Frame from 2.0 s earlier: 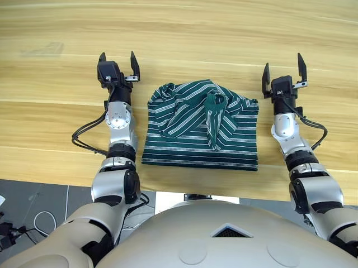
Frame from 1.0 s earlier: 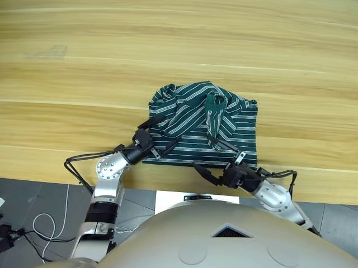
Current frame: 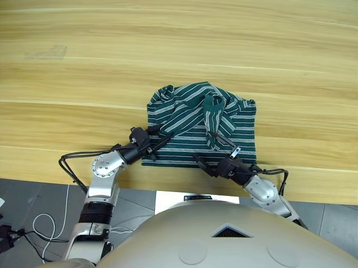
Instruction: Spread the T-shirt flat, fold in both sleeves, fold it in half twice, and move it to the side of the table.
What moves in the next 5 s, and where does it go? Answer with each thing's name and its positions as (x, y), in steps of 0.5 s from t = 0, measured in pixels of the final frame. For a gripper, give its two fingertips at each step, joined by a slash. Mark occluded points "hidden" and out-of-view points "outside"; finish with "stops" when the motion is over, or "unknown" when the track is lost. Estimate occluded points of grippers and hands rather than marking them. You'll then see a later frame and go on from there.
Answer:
green striped T-shirt: (201, 129) (200, 129) (200, 129) (202, 127) (202, 127) (202, 126) (202, 128) (198, 125) hidden (195, 24) (200, 77)
left gripper: (163, 125)/(173, 133) (166, 127)/(168, 128) (169, 126)/(171, 128) (169, 128)/(171, 130) (169, 124)/(170, 126) (168, 116)/(170, 117) (164, 127)/(166, 129) (153, 104)/(155, 105) outside outside (149, 143)/(155, 152)
right gripper: (192, 154)/(210, 132) (214, 149)/(235, 130) (192, 161)/(211, 140) (209, 142)/(218, 132) (218, 130)/(220, 128) (233, 110)/(236, 109) (247, 122)/(249, 120) (243, 99)/(245, 97) outside (276, 35)/(279, 34) (253, 123)/(256, 119)

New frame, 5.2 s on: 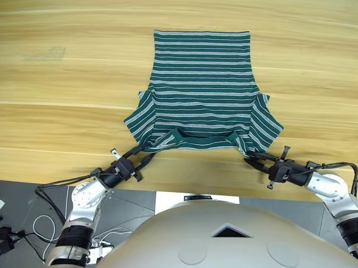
green striped T-shirt: (202, 98) (203, 100) (204, 102) (196, 106) (188, 109) (186, 111) stops
left gripper: (149, 143)/(155, 152) (145, 112)/(158, 124) (142, 82)/(161, 95) (130, 101)/(151, 111) (105, 95)/(129, 101) (83, 90)/(111, 98) (96, 112)/(116, 127) (104, 114)/(111, 133) (105, 112)/(111, 130) (98, 101)/(105, 120) (101, 109)/(104, 128)
right gripper: (244, 159)/(247, 152) (229, 140)/(236, 128) (214, 121)/(224, 103) (223, 118)/(235, 103) (224, 128)/(237, 113) (220, 142)/(233, 125) (236, 138)/(252, 121) (255, 120)/(274, 104) (256, 125)/(275, 111) (261, 132)/(281, 118) (262, 133)/(282, 120)

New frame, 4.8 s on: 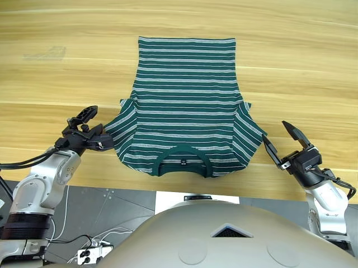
green striped T-shirt: (186, 112) (187, 112) (188, 111) (188, 111) (190, 111) (190, 112) (190, 114) (183, 117) (178, 119) stops
left gripper: (97, 106)/(102, 124) (107, 114)/(108, 133) (115, 114)/(115, 128) (115, 118)/(116, 124) (127, 108)/(128, 110) (137, 108)/(138, 112) (152, 121)/(154, 129) (146, 122)/(150, 132) (129, 105)/(139, 115) (116, 81)/(130, 91) (103, 57)/(121, 66)
right gripper: (262, 134)/(282, 121) (261, 132)/(281, 118) (261, 133)/(281, 119) (260, 133)/(280, 119) (258, 134)/(278, 120) (256, 135)/(275, 121) (255, 135)/(274, 121) (254, 138)/(271, 124) (251, 142)/(265, 130) (247, 145)/(255, 135) (242, 148)/(246, 141)

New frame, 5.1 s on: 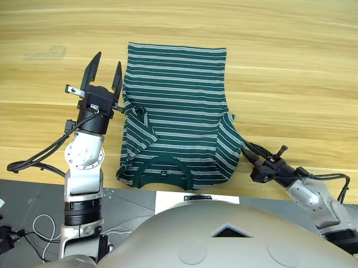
green striped T-shirt: (177, 118) (177, 117) (176, 118) (175, 117) (175, 117) (175, 117) (174, 116) (174, 122) (184, 122) (201, 119) (218, 115)
left gripper: (101, 52)/(120, 61) (111, 55)/(129, 65) (111, 57)/(129, 67) (118, 61)/(135, 71) (123, 64)/(139, 73) (113, 71)/(127, 81) (100, 56)/(115, 65) (112, 37)/(128, 47) (123, 39)/(138, 50) (130, 55)/(144, 65) (137, 70)/(149, 81)
right gripper: (242, 149)/(244, 142) (242, 143)/(243, 140) (231, 154)/(232, 151) (210, 148)/(212, 143) (199, 166)/(202, 151) (236, 130)/(250, 111) (215, 100)/(226, 79) (195, 108)/(204, 89) (207, 116)/(219, 98) (238, 118)/(254, 99) (270, 119)/(290, 101)

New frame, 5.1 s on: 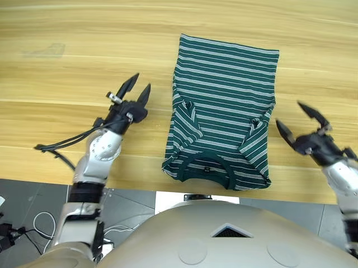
green striped T-shirt: (221, 114) (220, 115) (221, 116) (221, 116) (221, 116) (219, 115) (217, 114) (215, 101) (215, 78) (213, 75) (213, 74)
left gripper: (139, 73)/(150, 84) (149, 138)/(149, 147) (168, 160)/(164, 170) (175, 161)/(171, 169) (178, 162)/(176, 167) (176, 165)/(175, 167) (174, 165)/(173, 167) (176, 119)/(176, 122) (164, 47)/(173, 51) (135, 40)/(160, 45) (129, 33)/(161, 44)
right gripper: (276, 119)/(297, 102) (281, 154)/(288, 138) (264, 176)/(261, 159) (260, 185)/(255, 168) (252, 181)/(249, 170) (249, 165)/(249, 163) (250, 155)/(251, 152) (251, 114)/(253, 107) (253, 52)/(260, 36) (258, 50)/(277, 38) (269, 45)/(298, 39)

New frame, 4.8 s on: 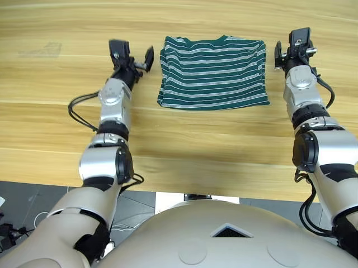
green striped T-shirt: (213, 74) (213, 74) (212, 75) (205, 80) (215, 92) (218, 91) (214, 110) (212, 116) (212, 115) (211, 115) (202, 114)
left gripper: (118, 44)/(152, 46) (145, 17)/(174, 41) (166, 42)/(194, 68) (155, 78)/(184, 84) (185, 140)/(208, 154) (187, 70)/(207, 95) (188, 104)/(211, 118) (186, 114)/(211, 121) (193, 107)/(220, 118) (206, 99)/(235, 119) (207, 94)/(234, 112)
right gripper: (279, 41)/(308, 36) (256, 52)/(283, 45) (252, 44)/(283, 36) (273, 28)/(310, 21) (259, 45)/(291, 36) (256, 65)/(284, 58) (256, 70)/(284, 64) (269, 80)/(297, 72) (275, 83)/(301, 74) (271, 82)/(294, 73) (241, 68)/(259, 57)

